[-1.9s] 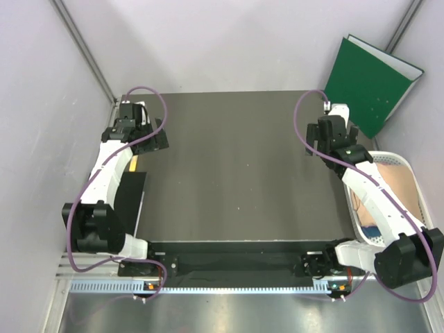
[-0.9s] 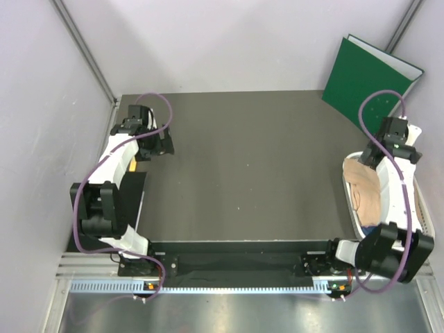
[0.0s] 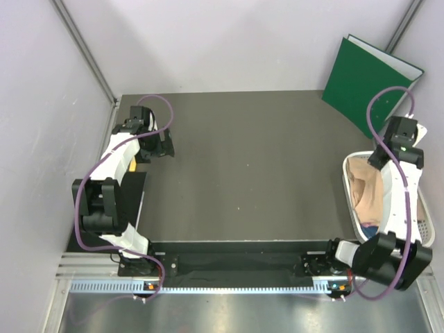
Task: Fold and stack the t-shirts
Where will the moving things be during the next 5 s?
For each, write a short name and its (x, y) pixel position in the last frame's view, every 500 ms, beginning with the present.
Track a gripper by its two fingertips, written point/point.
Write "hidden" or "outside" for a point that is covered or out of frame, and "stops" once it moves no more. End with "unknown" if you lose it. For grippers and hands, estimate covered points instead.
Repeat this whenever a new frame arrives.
peach t-shirt: (382, 191) (375, 178) (280, 173) (213, 183) (252, 171) (262, 182) (264, 185) (265, 187) (257, 177) (241, 171) (243, 191)
robot's left gripper: (151, 162)/(173, 156) (151, 162)/(173, 156) (149, 157)/(171, 151) (144, 156)/(167, 150) (147, 158)/(169, 152) (182, 170)/(204, 169) (196, 179)/(215, 177) (218, 167)/(218, 167) (202, 159)/(202, 159) (166, 145)/(166, 145) (161, 143)/(163, 142)
robot's right gripper: (380, 166)/(381, 166) (360, 122)/(361, 122) (250, 131)/(250, 131) (194, 144)/(194, 144) (306, 138)/(306, 138) (325, 133)/(347, 142) (274, 150)/(295, 153) (274, 166)/(287, 166) (288, 163)/(289, 163) (299, 177)/(300, 177) (286, 202)/(314, 206)

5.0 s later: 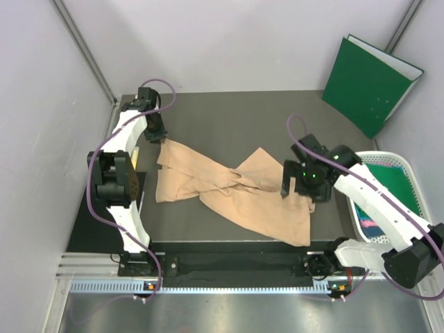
robot's left gripper: (160, 143)/(163, 142) (157, 153)/(167, 150) (156, 158)/(167, 155) (151, 160)/(172, 154) (148, 160)/(170, 155) (155, 166)/(169, 163) (165, 163)/(165, 163) (147, 151)/(159, 147) (144, 160)/(156, 154) (144, 163)/(153, 156) (150, 161)/(156, 156)
robot's right gripper: (285, 196)/(313, 201) (255, 168)/(278, 165) (255, 151)/(278, 148) (252, 153)/(270, 151) (259, 153)/(260, 153) (267, 142)/(268, 142) (269, 143)/(270, 143) (277, 133)/(277, 133) (279, 134)/(279, 134) (279, 138)/(280, 137) (279, 138)/(279, 138)

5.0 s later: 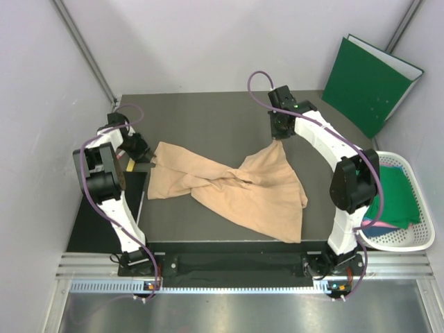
peach t-shirt: (240, 187) (240, 186) (236, 177) (246, 136) (264, 136) (262, 154) (239, 163) (252, 142) (290, 106) (252, 160) (239, 182)
robot's left gripper: (151, 161)/(156, 156) (153, 159)/(153, 159) (142, 129)/(142, 129) (134, 106)/(134, 106) (121, 85)/(121, 85) (97, 87)/(97, 87) (131, 92)/(131, 92) (126, 77)/(126, 77) (91, 63)/(91, 63) (97, 61)/(97, 61) (159, 124)/(159, 124)
robot's right gripper: (278, 138)/(279, 138) (278, 137)/(279, 137) (284, 120)/(285, 119) (312, 81)/(313, 81) (377, 86)/(377, 86) (431, 94)/(432, 94) (331, 76)/(332, 76) (336, 45)/(337, 45) outside (428, 45)/(429, 45) (304, 103)/(305, 103)

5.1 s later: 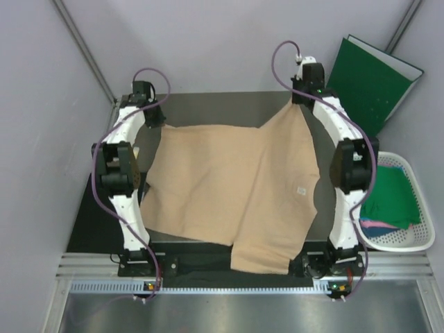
peach t-shirt: (239, 185) (239, 174) (239, 177) (238, 180) (238, 188) stops
robot's left gripper: (163, 124)/(163, 124) (164, 103)/(164, 103) (158, 115)/(158, 115) (155, 125)/(155, 125) (156, 139)/(156, 139) (145, 159)/(164, 149) stops
robot's right gripper: (296, 96)/(296, 96) (302, 87)/(303, 87) (299, 93)/(299, 93) (303, 117)/(304, 117) (299, 142)/(299, 142) (298, 169)/(299, 169) (292, 195)/(307, 195) (277, 177)/(295, 178) (263, 169)/(275, 170) (265, 172)/(266, 172) (249, 182)/(258, 181)

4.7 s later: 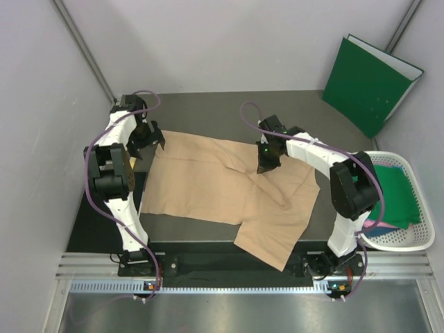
peach t-shirt: (237, 190) (237, 190) (237, 190) (237, 190) (238, 186) (241, 170) (243, 161) stops
robot's left gripper: (142, 159)/(162, 149) (142, 157)/(162, 147) (145, 145)/(163, 135) (147, 149)/(165, 140) (160, 142)/(160, 142) (161, 136)/(161, 136) (157, 128)/(172, 116) (154, 153)/(170, 139) (156, 189)/(172, 175) (150, 195)/(167, 182) (147, 198)/(161, 188)
robot's right gripper: (259, 172)/(259, 172) (269, 165)/(282, 165) (298, 159)/(311, 160) (314, 156)/(326, 158) (310, 161)/(310, 161) (305, 135)/(305, 135) (298, 117)/(316, 121) (310, 137)/(330, 144) (301, 206)/(315, 216) (298, 214)/(305, 220) (295, 209)/(295, 210)

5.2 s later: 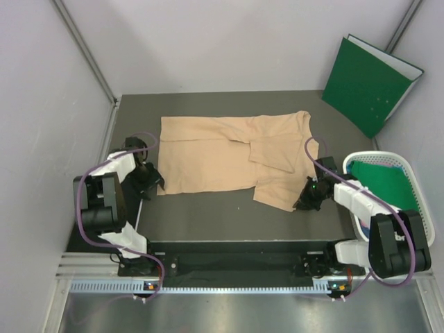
peach t-shirt: (241, 157) (241, 156) (239, 148) (238, 142) (237, 140) stops
robot's left gripper: (150, 199)/(163, 190) (161, 192)/(161, 192) (157, 168)/(157, 168) (160, 156)/(160, 156) (161, 148)/(161, 148) (153, 151)/(163, 141) (148, 152)/(163, 137) (144, 150)/(160, 136) (145, 154)/(161, 140) (146, 156)/(162, 142) (148, 149)/(163, 135)
robot's right gripper: (295, 207)/(296, 207) (298, 197)/(299, 198) (304, 162)/(304, 162) (299, 133)/(300, 134) (291, 123)/(292, 124) (290, 115)/(291, 115) (288, 104)/(300, 116) (286, 131)/(293, 139) (270, 140)/(272, 142) (265, 105)/(270, 110) (268, 125)/(282, 138)

